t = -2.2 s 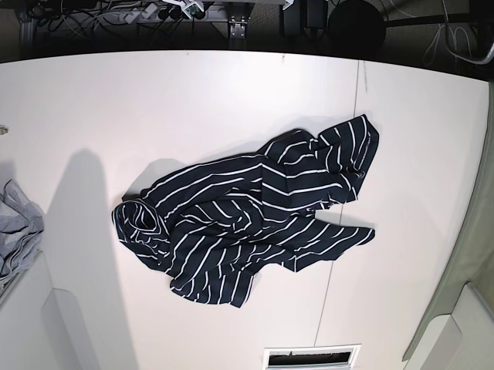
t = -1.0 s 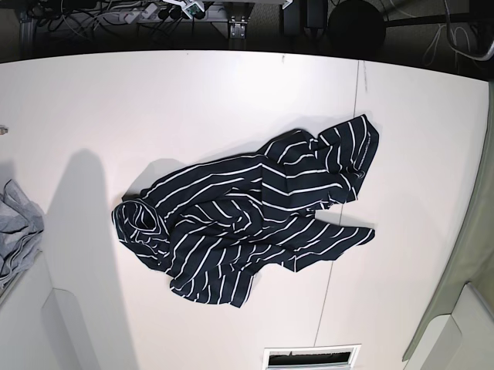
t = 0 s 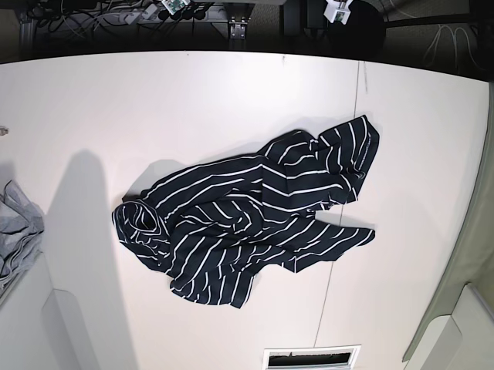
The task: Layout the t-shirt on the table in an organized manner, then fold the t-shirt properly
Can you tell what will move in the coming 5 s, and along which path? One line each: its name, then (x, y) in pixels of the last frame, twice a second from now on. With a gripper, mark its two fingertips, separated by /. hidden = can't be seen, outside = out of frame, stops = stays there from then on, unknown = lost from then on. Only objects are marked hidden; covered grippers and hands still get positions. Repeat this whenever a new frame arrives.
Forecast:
navy striped t-shirt: (245, 214) (245, 214) (245, 214) (245, 214) (245, 214) (245, 214) (245, 214) (249, 215) (251, 223) (250, 226) (232, 223)
robot's left gripper: (309, 0)/outside (356, 37)/(350, 36) (382, 64)/(376, 63) (382, 64)/(377, 63) (383, 65)/(377, 63) (388, 68)/(373, 64) (414, 124)/(390, 115) (376, 165)/(354, 155) (356, 164)/(355, 164) (419, 228)/(418, 228) (442, 265)/(441, 264)
robot's right gripper: (194, 4)/(184, 9) (195, 20)/(184, 28) (200, 73)/(190, 81) (181, 126)/(169, 133) (181, 139)/(169, 145) (183, 157)/(171, 161) (159, 199)/(136, 202) (177, 213)/(155, 211) (177, 214)/(176, 214) (120, 267)/(118, 267) (67, 284)/(66, 284)

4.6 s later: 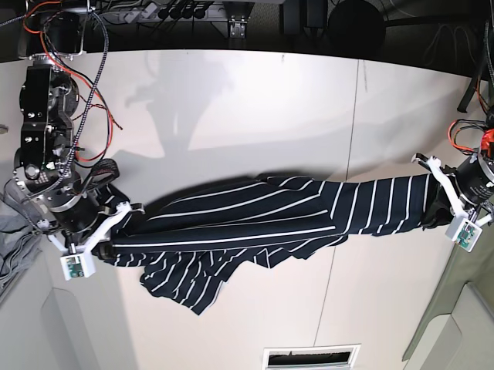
navy striped t-shirt: (249, 226) (228, 222) (220, 216) (215, 216) (211, 216) (207, 216) stops
robot's left gripper: (424, 234)/(423, 233) (437, 257)/(436, 257) (381, 224)/(377, 222) (369, 202)/(355, 193) (356, 197)/(343, 188) (380, 216)/(367, 210) (379, 202)/(366, 196) (376, 195)/(364, 189) (376, 193)/(364, 187) (404, 220)/(392, 214) (400, 200)/(389, 194)
robot's right gripper: (101, 274)/(100, 274) (75, 277)/(74, 277) (141, 261)/(115, 254) (142, 194)/(114, 191) (176, 198)/(147, 202) (291, 159)/(265, 184) (316, 156)/(296, 183) (293, 189)/(280, 204) (272, 204)/(272, 204) (291, 222)/(291, 222) (301, 182)/(285, 202)

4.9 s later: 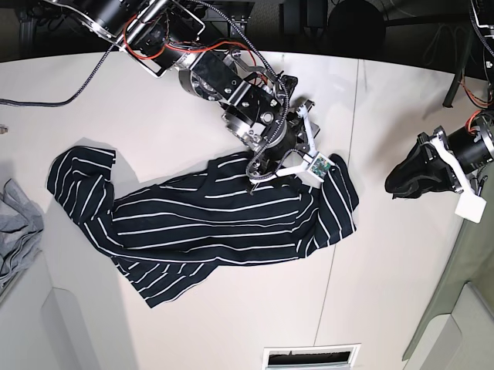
navy striped t-shirt: (207, 216) (185, 224) (179, 226) (182, 236) (170, 239) (157, 241) (144, 243) (146, 242) (148, 240) (153, 239) (115, 209)
robot's left gripper: (401, 201)/(389, 195) (400, 200)/(389, 194) (400, 200)/(389, 194) (429, 213)/(417, 208) (432, 214)/(421, 209) (433, 214)/(422, 210) (397, 200)/(384, 194) (353, 189)/(340, 180) (354, 189)/(340, 181) (361, 191)/(347, 182) (370, 200)/(357, 191)
robot's right gripper: (303, 181)/(287, 201) (245, 220)/(223, 232) (234, 230)/(232, 231) (259, 279)/(257, 280) (338, 265)/(336, 267) (99, 326)/(85, 322) (126, 234)/(97, 224) (190, 241)/(158, 237) (204, 249)/(174, 245) (189, 284)/(186, 284) (58, 240)/(48, 238)

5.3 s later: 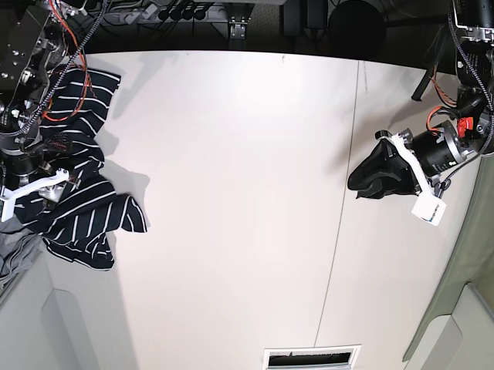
navy striped t-shirt: (66, 176) (65, 174) (65, 174) (75, 176) (129, 183) (175, 177) (163, 173) (143, 172) (104, 172) (89, 173) (137, 188)
robot's left gripper: (365, 202)/(351, 193) (339, 202)/(320, 185) (246, 227)/(226, 205) (184, 209)/(166, 188) (246, 233)/(228, 214) (286, 223)/(268, 206) (256, 171)/(238, 155) (256, 161)/(256, 161) (322, 213)/(322, 213) (303, 210)/(303, 209) (305, 196)/(305, 195)
robot's right gripper: (44, 219)/(13, 203) (114, 226)/(78, 218) (64, 178)/(31, 168) (67, 154)/(42, 141) (210, 160)/(180, 157) (220, 216)/(182, 218) (166, 188)/(130, 187) (132, 218)/(130, 218) (38, 240)/(36, 239) (35, 216)/(33, 215) (158, 265)/(156, 265)

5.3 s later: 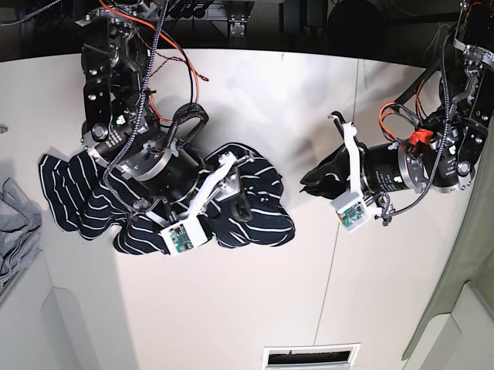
navy striped t-shirt: (168, 199) (167, 198) (167, 197) (193, 177) (225, 152) (239, 143) (243, 143) (229, 152) (223, 154) (221, 157) (217, 166)
robot's left gripper: (308, 199)/(303, 191) (307, 206)/(291, 181) (290, 205)/(273, 182) (333, 237)/(314, 219) (324, 227)/(304, 211) (302, 218)/(278, 205) (317, 228)/(315, 227) (325, 231)/(324, 230) (337, 217)/(325, 205) (355, 209)/(337, 194) (351, 169)/(332, 158)
robot's right gripper: (238, 239)/(204, 251) (152, 226)/(118, 233) (161, 159)/(143, 163) (259, 154)/(258, 155) (255, 156)/(228, 170) (203, 175)/(174, 183) (188, 147)/(187, 147) (139, 189)/(138, 189) (134, 210)/(118, 212) (119, 208)/(90, 209) (121, 184)/(118, 184)

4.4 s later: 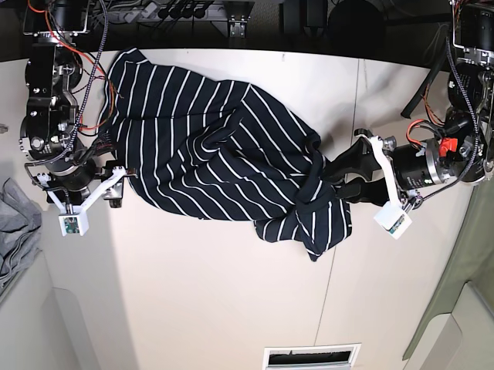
navy striped t-shirt: (222, 154) (218, 163) (214, 172) (213, 184) (213, 184) (213, 184) (212, 189) (202, 194) (183, 180) (163, 167) (151, 158)
robot's left gripper: (344, 206)/(325, 188) (358, 180)/(341, 168) (347, 169)/(328, 160) (349, 168)/(329, 158) (334, 165)/(317, 155) (315, 192)/(290, 179) (306, 187)/(297, 184) (320, 220)/(319, 219) (291, 136)/(290, 135) (308, 154)/(295, 135) (289, 189)/(271, 169)
robot's right gripper: (111, 221)/(82, 221) (129, 177)/(106, 177) (113, 274)/(111, 274) (127, 274)/(93, 273) (146, 194)/(113, 196) (114, 173)/(82, 175) (117, 170)/(99, 171) (75, 194)/(74, 194) (29, 138)/(28, 138) (25, 164)/(5, 158) (40, 218)/(20, 211)

